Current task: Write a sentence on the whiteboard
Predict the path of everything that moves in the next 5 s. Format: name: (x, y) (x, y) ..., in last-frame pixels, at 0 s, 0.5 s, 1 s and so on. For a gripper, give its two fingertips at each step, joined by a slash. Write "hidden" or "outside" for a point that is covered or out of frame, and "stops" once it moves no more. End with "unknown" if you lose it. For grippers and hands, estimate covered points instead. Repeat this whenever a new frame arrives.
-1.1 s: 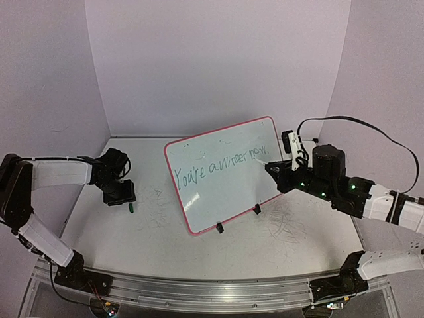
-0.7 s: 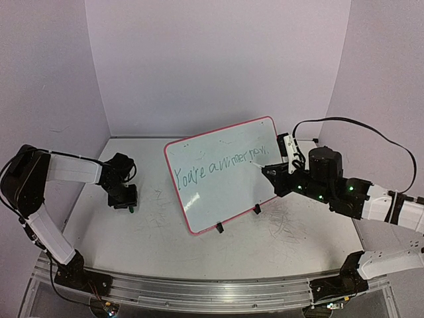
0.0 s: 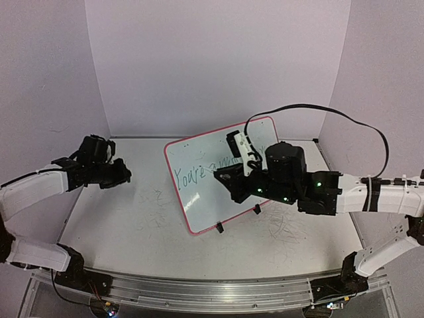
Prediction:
white marker pen: (218, 174) (154, 160) (141, 144) (140, 143) (140, 144) (140, 144) (139, 142) (132, 141) (122, 134) (202, 117) (274, 160)
green marker cap: hidden (126, 135) (125, 131) (126, 130) (127, 129) (127, 130) (128, 130) (124, 131) (113, 124) (194, 108) (268, 153)
robot's left gripper: (127, 176)/(129, 175) (125, 133)/(126, 130) (124, 130)/(124, 127) (124, 129)/(124, 127) (125, 128)/(124, 126) (125, 129)/(125, 126) (126, 129)/(126, 127) (125, 131)/(124, 129) (113, 126)/(113, 124) (129, 137)/(133, 121) (122, 124)/(134, 113)
robot's right gripper: (215, 174)/(217, 173) (155, 162)/(157, 161) (141, 147)/(143, 146) (139, 145)/(141, 144) (140, 147)/(142, 146) (140, 147)/(142, 146) (140, 143)/(142, 143) (133, 140)/(135, 139) (120, 133)/(122, 132) (179, 129)/(181, 128) (308, 146)/(310, 147)

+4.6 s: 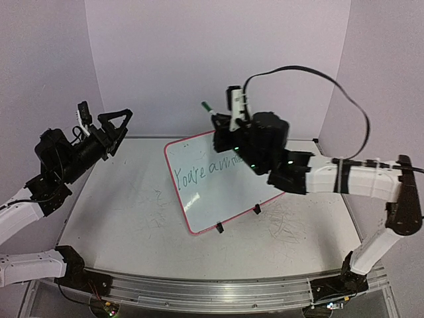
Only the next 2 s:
white marker pen: (214, 115) (283, 167) (312, 203) (305, 213) (301, 215)
green marker cap: (206, 106) (277, 160) (307, 198) (302, 203) (300, 203)
robot's left gripper: (125, 129)/(130, 113) (125, 127)/(138, 116) (123, 127)/(136, 118) (112, 117)/(125, 108) (102, 101)/(120, 93)
robot's right gripper: (214, 117)/(216, 117) (309, 169)/(311, 170) (311, 201)/(312, 202) (305, 207)/(312, 213) (332, 155)/(349, 172)

